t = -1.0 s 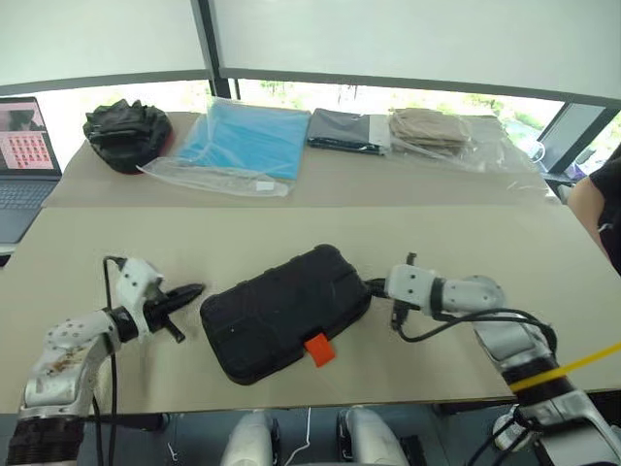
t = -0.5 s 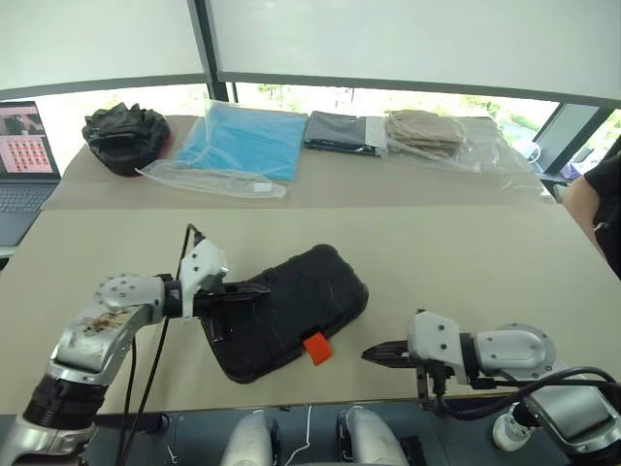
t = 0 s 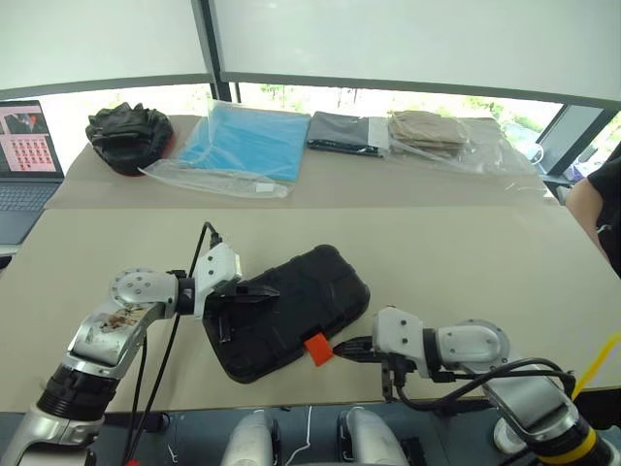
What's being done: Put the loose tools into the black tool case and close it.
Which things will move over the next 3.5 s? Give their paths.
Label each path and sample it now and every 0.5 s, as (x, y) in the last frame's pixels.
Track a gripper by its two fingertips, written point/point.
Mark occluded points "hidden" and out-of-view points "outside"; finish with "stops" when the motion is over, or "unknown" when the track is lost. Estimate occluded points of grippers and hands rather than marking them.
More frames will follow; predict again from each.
black tool case with orange latch: (283, 314) (283, 314) (283, 314) (282, 314) (281, 314) (278, 313) (276, 310) (273, 306)
right gripper: (333, 352)/(334, 349) (337, 369)/(338, 365) (323, 366)/(325, 363) (317, 361)/(318, 357) (314, 354)/(315, 350) (307, 354)/(309, 350) (302, 350)/(304, 347) (303, 341)/(305, 337)

